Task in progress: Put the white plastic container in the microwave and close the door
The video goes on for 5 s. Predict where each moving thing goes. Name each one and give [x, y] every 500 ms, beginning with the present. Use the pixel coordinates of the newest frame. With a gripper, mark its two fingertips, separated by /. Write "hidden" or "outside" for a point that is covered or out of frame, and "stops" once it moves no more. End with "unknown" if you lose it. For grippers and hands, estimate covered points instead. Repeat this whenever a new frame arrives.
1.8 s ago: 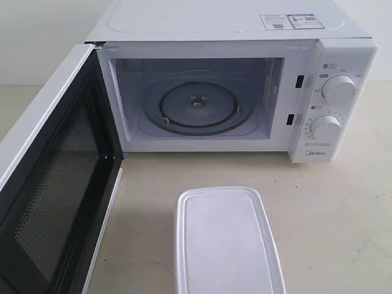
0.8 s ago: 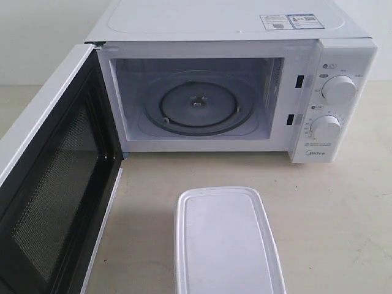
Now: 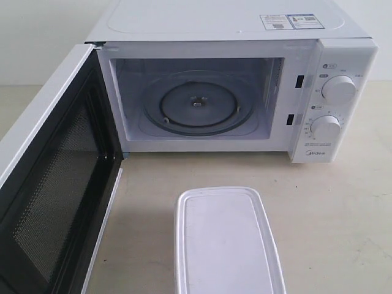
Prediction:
white plastic container: [227, 247] [227, 247] [227, 247] [227, 247] [227, 247] [227, 247] [227, 247] [225, 246] [218, 242] [220, 227] [223, 196]
robot's right gripper: outside outside outside outside [317, 138]/[317, 138] [255, 213]/[268, 224] [263, 214]/[281, 227] [251, 239]/[268, 250] [255, 238]/[257, 239] [258, 208]/[260, 209] [267, 180]/[268, 181]

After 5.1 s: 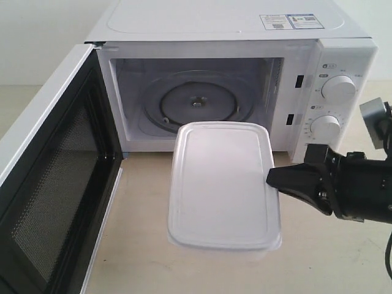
white plastic container: [224, 190] [221, 172] [222, 168] [215, 189] [220, 197] [232, 189] [236, 178] [212, 159] [194, 154] [187, 146] [186, 117]
robot's right gripper: [269, 176]/[270, 177] [272, 161]/[273, 163] [273, 159]/[274, 160] [269, 168]/[271, 170] [267, 182]/[269, 183] [271, 167]/[273, 169] [282, 167]/[284, 168] [256, 174]/[257, 177] [240, 157]/[241, 159] [221, 156]/[221, 158] [222, 125]/[223, 127]

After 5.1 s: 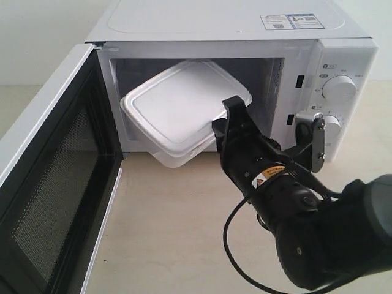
white plastic container: [186, 111] [192, 98] [190, 94] [192, 92] [200, 100] stops
robot's right gripper: [219, 124]/[219, 126] [218, 102]/[219, 104] [213, 96]/[213, 98] [212, 96]/[212, 98] [215, 88]/[220, 105] [212, 95]/[221, 124] [194, 167]/[228, 170] [204, 173]/[211, 171] [194, 154]/[194, 154] [184, 140]/[184, 140] [178, 122]/[178, 122]

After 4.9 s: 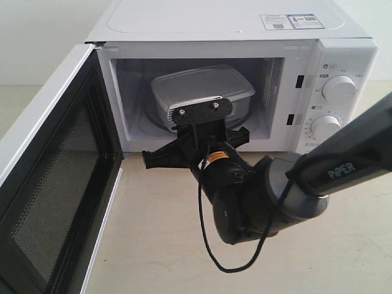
white plastic container: [202, 99] [199, 96] [195, 92] [192, 89] stops
robot's right gripper: [180, 124]/[180, 124] [178, 112]/[178, 112] [175, 98]/[176, 98] [174, 109]/[174, 109] [195, 152]/[195, 152] [179, 244]/[179, 244] [239, 268]/[239, 267] [239, 187]/[239, 187] outside outside outside

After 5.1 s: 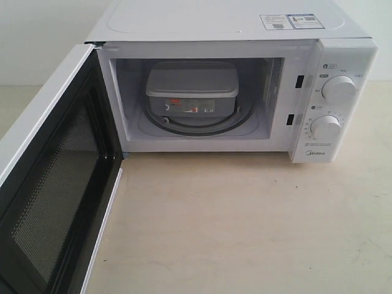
microwave door: [54, 186] [54, 186] [54, 186] [54, 186] [54, 186] [54, 186] [54, 186] [57, 188] [83, 193] [159, 176] [190, 158]
robot's left gripper: outside outside outside outside outside outside outside outside [46, 193]/[47, 195] [114, 169]/[115, 171] [116, 159]/[117, 161]

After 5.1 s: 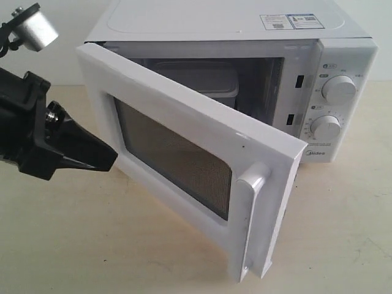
microwave door: [193, 156] [196, 151] [200, 144] [205, 136] [206, 130] [206, 125] [206, 119] [206, 118] [205, 109] [205, 108] [204, 105]
robot's left gripper: [116, 159]/[117, 161] [116, 159]/[117, 161] [141, 126]/[142, 128] [164, 84]/[165, 85] [173, 46]/[174, 47] [126, 27]/[128, 28] [99, 44]/[101, 45] [90, 58]/[92, 59] stops
robot's right gripper: outside outside outside outside outside [356, 50]/[356, 50] [260, 64]/[260, 64] [269, 80]/[269, 80] [288, 79]/[288, 79] [291, 69]/[291, 69] [282, 77]/[282, 77]

